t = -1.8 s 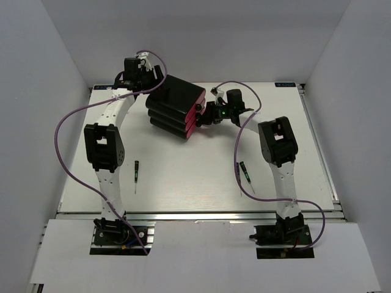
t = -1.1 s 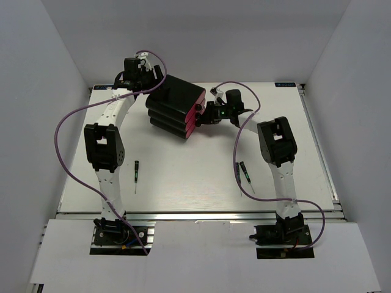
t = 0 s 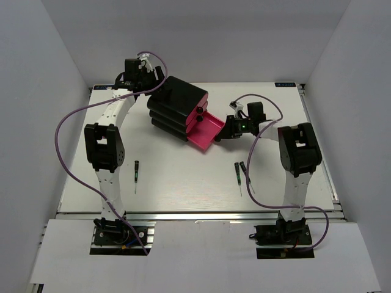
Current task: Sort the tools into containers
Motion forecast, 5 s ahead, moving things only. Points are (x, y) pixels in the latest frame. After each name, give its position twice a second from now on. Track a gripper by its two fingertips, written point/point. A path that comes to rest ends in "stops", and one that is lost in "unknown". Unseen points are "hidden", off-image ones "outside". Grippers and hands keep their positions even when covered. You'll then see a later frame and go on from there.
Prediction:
black and green screwdriver: (136, 177) (136, 177) (136, 177) (137, 177) (143, 175) (175, 155) (201, 141) (212, 138) stops
black and green screwdriver: (247, 177) (247, 177) (247, 177) (247, 177) (247, 177) (247, 177) (247, 177) (247, 177) (249, 175) (251, 166) (231, 137)
robot's left gripper: (161, 91)/(172, 88) (146, 94)/(158, 89) (136, 151)/(146, 147) (133, 179)/(145, 176) (138, 170)/(139, 169) (182, 155)/(183, 155) (209, 121)/(210, 122) (206, 120)/(215, 124) (195, 121)/(202, 123) (182, 140)/(191, 140) (179, 144)/(188, 144)
robot's right gripper: (217, 137)/(219, 137) (221, 134)/(227, 130) (239, 156)/(247, 148) (240, 162)/(249, 154) (244, 160)/(253, 153) (255, 154)/(257, 152) (251, 156)/(258, 152) (250, 161)/(257, 157) (242, 170)/(250, 166) (246, 165)/(248, 164) (223, 117)/(225, 116)

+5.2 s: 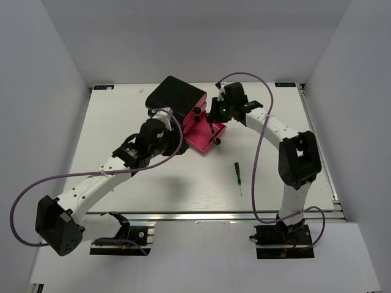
black and green screwdriver: (212, 129) (204, 136) hidden (203, 137) stops
black and green screwdriver: (239, 179) (239, 179) (239, 179) (239, 179) (239, 179) (231, 177) (216, 166) (205, 133) (209, 136) stops
robot's left gripper: (178, 145)/(188, 145) (185, 149)/(195, 149) (220, 145)/(224, 145) (228, 174)/(241, 176) (231, 174)/(241, 176) (231, 173)/(232, 173) (217, 163)/(218, 163) (206, 128)/(207, 128) (204, 128)/(212, 129) (203, 129)/(203, 129) (196, 107)/(206, 109)
robot's right gripper: (208, 120)/(211, 120) (201, 125)/(209, 127) (245, 115)/(245, 115) (269, 141)/(272, 141) (268, 143)/(271, 143) (267, 145)/(270, 145) (267, 146)/(270, 145) (266, 149)/(269, 149) (265, 150)/(268, 150) (262, 152)/(266, 151) (233, 158)/(233, 158)

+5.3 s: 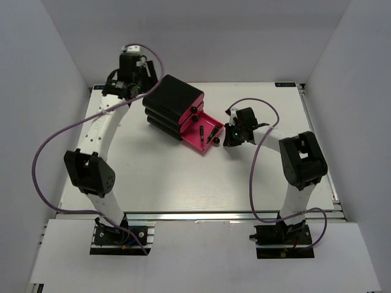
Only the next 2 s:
pink drawer with black knob: (203, 132) (197, 129) (189, 126) (181, 123) (181, 123)
black and green screwdriver: (211, 138) (204, 134) (200, 131) hidden hidden
black and green screwdriver: (202, 137) (196, 134) (192, 132) hidden hidden
black and green screwdriver: (210, 137) (203, 133) (199, 130) hidden hidden
robot's left gripper: (142, 87)/(158, 84) (138, 91)/(152, 86) (144, 89)/(157, 85) (140, 92)/(154, 87) (119, 107)/(135, 97)
robot's right gripper: (224, 144)/(224, 144) (216, 137)/(216, 137) (198, 124)/(198, 124) (201, 128)/(201, 128) (225, 129)/(238, 122)

